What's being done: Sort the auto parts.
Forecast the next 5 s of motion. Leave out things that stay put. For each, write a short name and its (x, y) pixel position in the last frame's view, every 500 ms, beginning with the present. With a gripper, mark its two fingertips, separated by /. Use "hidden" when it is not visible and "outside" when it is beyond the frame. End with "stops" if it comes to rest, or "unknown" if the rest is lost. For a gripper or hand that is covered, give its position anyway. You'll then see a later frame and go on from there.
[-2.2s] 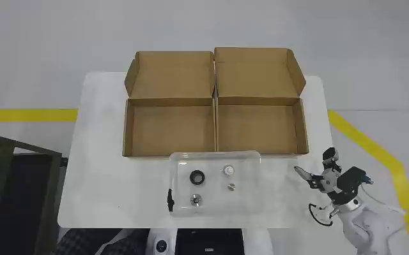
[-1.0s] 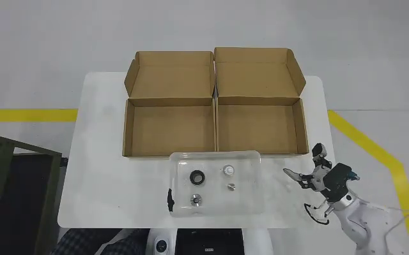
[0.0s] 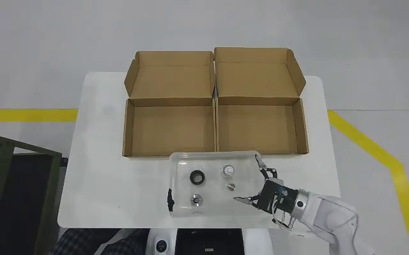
white spray bottle: (228, 171) (228, 171) (228, 171) (228, 171) (230, 169) (235, 165) (241, 161) (253, 149) (266, 134) (260, 127) (250, 122)
robot's right gripper: (234, 201)/(252, 157) (224, 200)/(239, 156) (221, 197)/(236, 156) (220, 190)/(231, 160) (222, 177)/(226, 166) (221, 181)/(225, 169) (231, 172)/(236, 160) (260, 142)/(264, 133) (265, 133)/(269, 126) (265, 133)/(269, 126) (247, 125)/(253, 119)

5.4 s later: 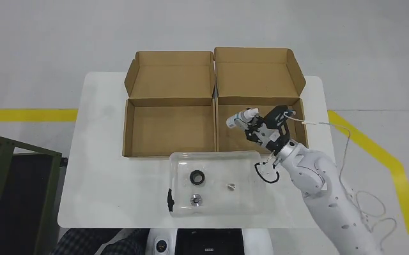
white spray bottle: (241, 118) (237, 113) (233, 114) stops
robot's right gripper: (235, 119)/(243, 113) (229, 113)/(238, 107) (225, 114)/(234, 108) (216, 125)/(247, 102) (214, 170)/(235, 128) (222, 200)/(233, 153) (226, 205)/(234, 161) (229, 205)/(236, 164) (228, 200)/(231, 173) (227, 193)/(229, 182) (223, 190)/(224, 184)

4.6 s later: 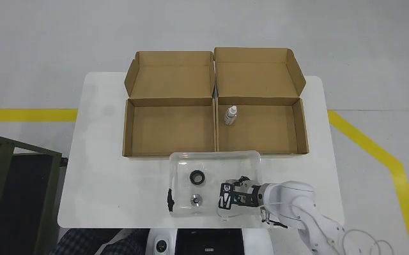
small silver-capped bottle: hidden hidden (216, 177) (214, 162) (224, 148) (232, 140) (234, 136) (233, 133) (243, 121) stops
robot's right gripper: (228, 191)/(228, 185) (222, 190)/(223, 184) (211, 182)/(212, 176) (210, 164)/(212, 158) (221, 151)/(222, 146) (231, 142)/(232, 138) (233, 139)/(235, 134) (230, 135)/(232, 130) (239, 121)/(242, 118) stops

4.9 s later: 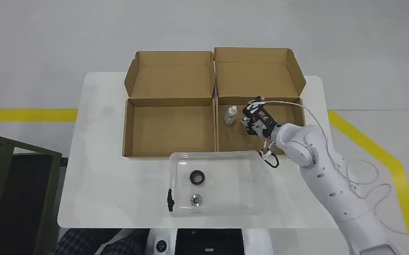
black cylindrical sleeve: (197, 177) (197, 177) (197, 177) (197, 177) (197, 177) (197, 177) (197, 177) (197, 177) (194, 176) (191, 175) (195, 168)
robot's right gripper: (241, 121)/(244, 118) (233, 125)/(242, 117) (234, 123)/(248, 111) (227, 139)/(242, 120) (201, 177)/(212, 150) (194, 193)/(201, 162) (192, 196)/(199, 164) (190, 191)/(197, 162) (189, 185)/(193, 169) (186, 185)/(190, 168) (189, 180)/(193, 162)

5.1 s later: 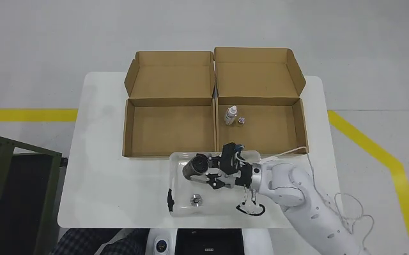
black cylindrical sleeve: (196, 167) (207, 152) (217, 139) (216, 134) (213, 129) (204, 123) (198, 118) (195, 113) stops
robot's right gripper: (191, 177)/(195, 159) (204, 158)/(208, 144) (214, 143)/(217, 132) (217, 136)/(220, 125) (206, 134)/(213, 123) (195, 129)/(204, 117) (188, 122)/(198, 110) (188, 118)/(198, 107) (188, 118)/(198, 107) (189, 119)/(199, 108) (187, 122)/(198, 109)

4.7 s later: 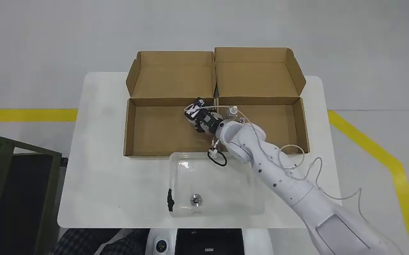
silver metal flange: (196, 200) (196, 200) (196, 200) (196, 200) (196, 200) (196, 200) (196, 200) (196, 200) (196, 200) hidden (192, 185)
robot's right gripper: (189, 120)/(198, 109) (187, 123)/(199, 108) (181, 124)/(197, 104) (178, 146)/(195, 116) (188, 189)/(201, 145) (200, 208)/(203, 166) (204, 208)/(203, 170) (201, 211)/(199, 174) (197, 211)/(194, 182) (192, 204)/(191, 192) (189, 198)/(189, 185)

